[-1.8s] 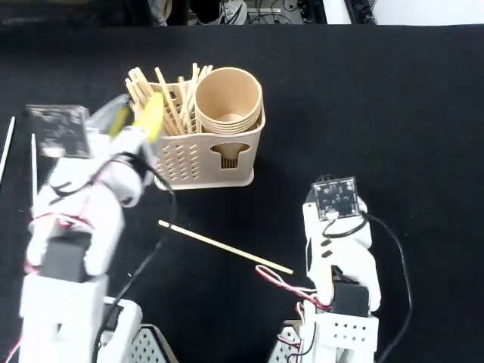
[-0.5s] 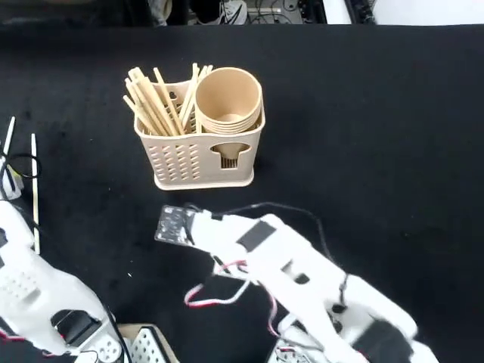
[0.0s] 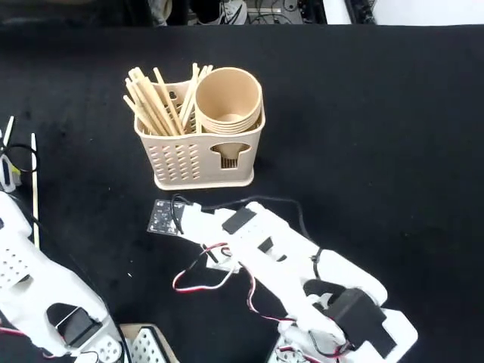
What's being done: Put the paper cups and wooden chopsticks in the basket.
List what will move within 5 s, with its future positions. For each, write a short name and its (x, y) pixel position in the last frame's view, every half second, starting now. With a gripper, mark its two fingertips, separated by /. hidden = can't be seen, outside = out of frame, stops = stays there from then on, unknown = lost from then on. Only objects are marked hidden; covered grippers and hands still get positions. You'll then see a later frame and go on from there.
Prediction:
wooden chopstick: hidden (219, 251) (204, 239) (190, 226) (194, 169) (193, 140) (188, 130) (183, 120) (159, 122) stops
wooden chopstick: (2, 172) (2, 172) (3, 172) (5, 172) hidden hidden hidden (0, 132) (2, 103) (35, 102) (77, 95)
left gripper: (0, 178)/(17, 177) (0, 178)/(16, 177) (1, 174)/(13, 173) (1, 171)/(10, 169) outside outside outside outside outside (20, 81)/(26, 75) (65, 85)/(74, 81)
right gripper: (209, 256)/(217, 233) (207, 252)/(209, 245) (196, 240)/(198, 233) (185, 228)/(187, 221) (197, 176)/(203, 168) (195, 145)/(205, 136) (184, 127)/(201, 115) (173, 110)/(196, 94) (172, 92)/(203, 76) (244, 121)/(250, 118) (289, 142)/(296, 141)

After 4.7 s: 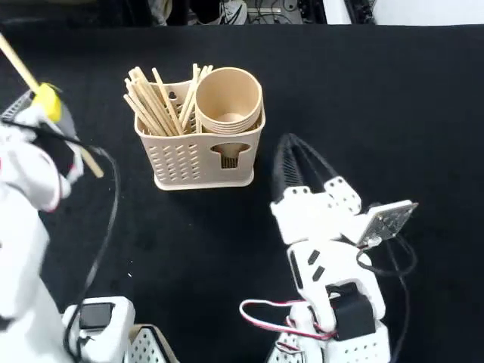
wooden chopstick: (49, 104) (96, 89) (143, 75) (158, 96) (164, 119) stops
wooden chopstick: hidden hidden (35, 194) hidden hidden (35, 194) hidden hidden hidden hidden (70, 71)
left gripper: (33, 88)/(43, 83) (86, 83)/(95, 80) (138, 77)/(147, 77) (129, 86)/(152, 81) (89, 103)/(127, 95) (12, 145)/(41, 144) (20, 159)/(45, 157) (29, 160)/(38, 158) (37, 125)/(48, 121) (45, 89)/(58, 84) (60, 65)/(76, 60)
right gripper: (284, 136)/(291, 135) (293, 146)/(299, 145) (301, 156)/(307, 155) (302, 158)/(309, 157) (302, 158)/(309, 157) (302, 158)/(309, 157) (302, 160)/(308, 158) (302, 160)/(308, 158) (300, 163)/(306, 162) (299, 167)/(305, 165) (297, 170)/(303, 168)

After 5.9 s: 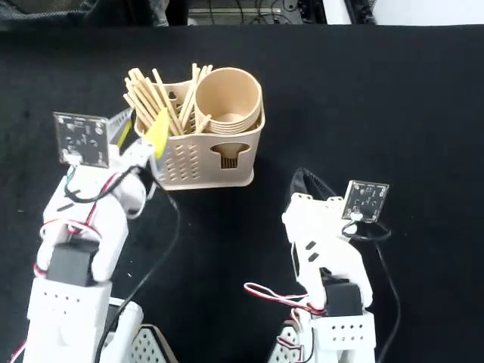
left gripper: (134, 107)/(166, 107) (102, 160)/(109, 160) (91, 209)/(98, 209) (92, 215)/(100, 215) (94, 220)/(101, 220) (95, 225)/(103, 225) stops
right gripper: (297, 170)/(303, 168) (295, 186)/(301, 185) (292, 211)/(298, 209) (297, 221)/(304, 219) (303, 232)/(309, 229) (309, 242)/(315, 240) stops

